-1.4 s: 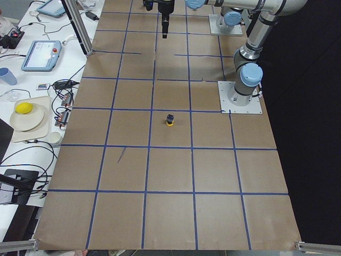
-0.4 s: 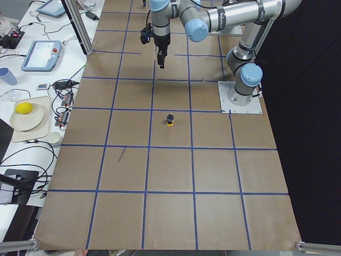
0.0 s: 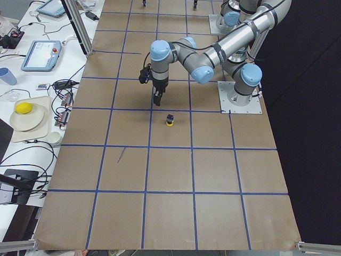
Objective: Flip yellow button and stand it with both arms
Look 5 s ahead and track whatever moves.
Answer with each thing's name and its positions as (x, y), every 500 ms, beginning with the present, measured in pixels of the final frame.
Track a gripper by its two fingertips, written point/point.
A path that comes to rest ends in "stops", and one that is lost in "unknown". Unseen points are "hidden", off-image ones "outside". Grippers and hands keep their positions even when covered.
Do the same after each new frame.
yellow button with black body: (170, 120) (170, 120) (170, 120) (169, 118) (164, 101) (159, 84) hidden hidden hidden hidden hidden
black two-finger gripper: (157, 106)/(160, 100) (161, 112)/(164, 107) (164, 118)/(167, 113) (166, 121)/(170, 117) (162, 103)/(165, 100) (158, 86)/(161, 83) outside outside outside outside outside

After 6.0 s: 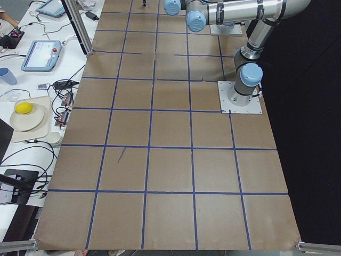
black two-finger gripper: outside outside outside outside outside (165, 29)/(166, 25) (163, 30)/(164, 26) (160, 32)/(161, 28) (157, 33)/(158, 29) stops

